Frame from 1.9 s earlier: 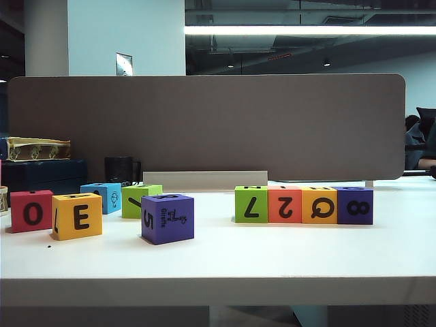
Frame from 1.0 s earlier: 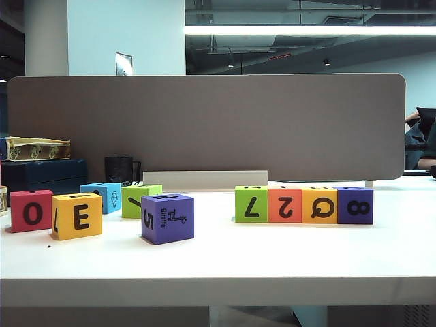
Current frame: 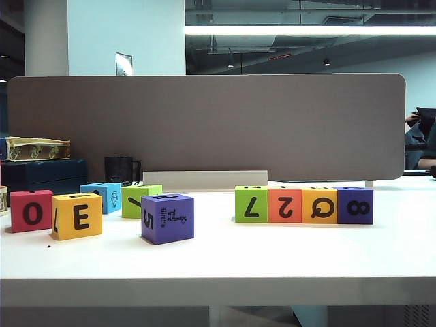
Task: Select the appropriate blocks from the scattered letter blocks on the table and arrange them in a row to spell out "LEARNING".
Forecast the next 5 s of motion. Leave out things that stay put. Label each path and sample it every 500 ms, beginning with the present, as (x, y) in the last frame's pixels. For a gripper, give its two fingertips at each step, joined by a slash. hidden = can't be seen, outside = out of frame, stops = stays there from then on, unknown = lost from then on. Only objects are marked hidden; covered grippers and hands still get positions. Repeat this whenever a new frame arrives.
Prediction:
robot's left gripper: outside outside outside outside outside (9, 75)/(9, 75) (64, 98)/(65, 98) (95, 98)/(96, 98) (134, 100)/(134, 100) (160, 128)/(160, 128) (153, 170)/(185, 163)
robot's right gripper: outside outside outside outside outside outside outside outside (298, 6)/(298, 6) (306, 13)/(306, 13) (315, 20)/(315, 20)

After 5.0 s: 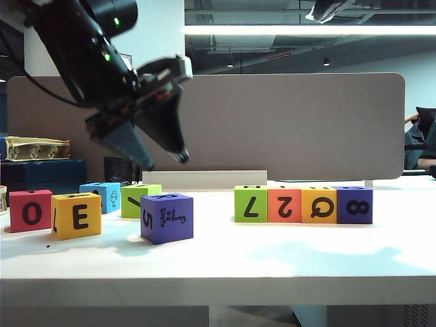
purple block with 5 and giraffe: (167, 219) (167, 219) (167, 218) (174, 206) (185, 186) (194, 184) (200, 199) (202, 203) stops
robot's left gripper: (153, 169)/(185, 162) (146, 187)/(177, 188) (151, 219)/(174, 223) (168, 201)/(193, 198) (172, 188)/(198, 185) (185, 179)/(206, 175) (194, 198)/(215, 194) (192, 195)/(223, 189) (193, 151)/(224, 148) (140, 159)/(170, 162) (123, 163)/(154, 165)
robot's right gripper: (315, 20)/(315, 20) (305, 15)/(305, 15) (305, 15)/(305, 15) (305, 15)/(305, 15) (305, 15)/(305, 15) (305, 15)/(305, 15) (309, 17)/(309, 17) stops

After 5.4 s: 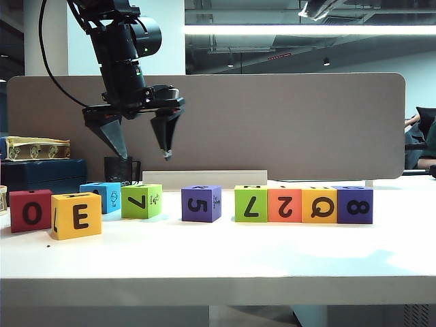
green block with V: (142, 202) (142, 202) (139, 202) (132, 201) (127, 201) stops
robot's left gripper: (127, 160)/(166, 160) (128, 194)/(169, 195) (118, 192)/(154, 197) (109, 188)/(143, 197) (115, 177)/(150, 184) (99, 141)/(131, 145) (78, 162)/(107, 164) (81, 179)/(103, 183) (71, 202)/(93, 208) (75, 202)/(91, 207) (77, 202)/(91, 207)

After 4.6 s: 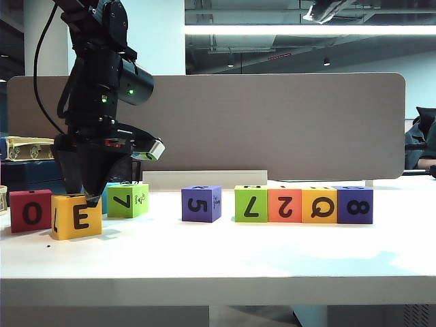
yellow block with E and L: (77, 216) (86, 215) (109, 212) (132, 207) (153, 198) (164, 190) (166, 193) (171, 199) stops
robot's left gripper: (75, 202)/(92, 207) (77, 202)/(91, 207) (90, 203)/(110, 204) (125, 197)/(148, 194) (153, 186)/(175, 184) (157, 179)/(178, 178) (158, 185)/(180, 184) (157, 187)/(186, 185) (136, 139)/(166, 143) (94, 147)/(110, 149) (85, 150)/(91, 151)
robot's right gripper: (315, 21)/(315, 21) (315, 21)/(315, 21) (313, 20)/(313, 20) (314, 20)/(314, 20) (313, 20)/(313, 20) (314, 20)/(314, 20) (314, 20)/(314, 20) (315, 21)/(315, 21) (316, 22)/(316, 22) (293, 20)/(293, 20) (283, 60)/(283, 60)

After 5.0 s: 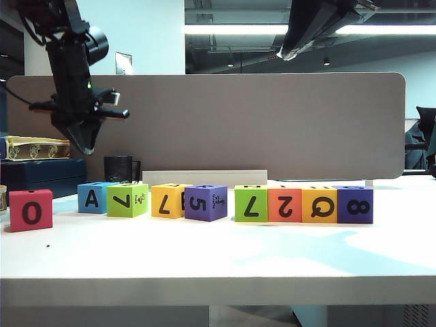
purple block with 5 and giraffe: (206, 203) (206, 203) (206, 203) (213, 204) (225, 204) stops
green block with V: (127, 201) (127, 201) (132, 201) (149, 203) (158, 204) stops
yellow block with E and L: (172, 201) (172, 201) (172, 201) (181, 202) (193, 203) stops
blue block with A: (99, 198) (101, 198) (109, 199) (127, 201) (134, 202) stops
robot's left gripper: (86, 152)/(91, 153) (85, 186)/(89, 186) (97, 191)/(101, 191) (118, 193)/(121, 193) (124, 198)/(126, 197) (87, 176)/(88, 176) (112, 139)/(112, 139) (147, 165)/(147, 165) (146, 190)/(146, 190) (161, 191)/(161, 191) (161, 197)/(161, 197)

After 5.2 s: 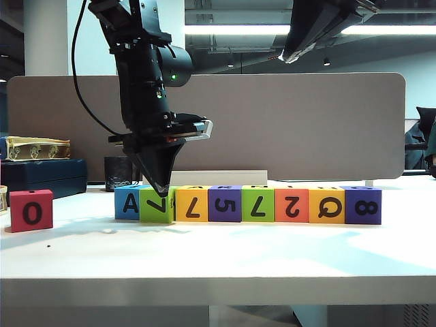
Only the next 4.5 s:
robot's left gripper: (165, 196)/(165, 196) (168, 207)/(168, 207) (166, 208)/(166, 209) (149, 167)/(149, 167) (123, 162)/(123, 162) (133, 145)/(133, 145) (137, 79)/(137, 79) (137, 63)/(137, 63) (137, 59)/(138, 59) (137, 60)/(138, 59)
robot's right gripper: (285, 63)/(285, 63) (285, 64)/(285, 64) (285, 64)/(285, 64) (296, 65)/(296, 65) (342, 76)/(342, 76) (355, 83)/(355, 83) (350, 26)/(350, 26) (358, 4)/(358, 4) (362, 3)/(362, 3) (362, 3)/(362, 3)

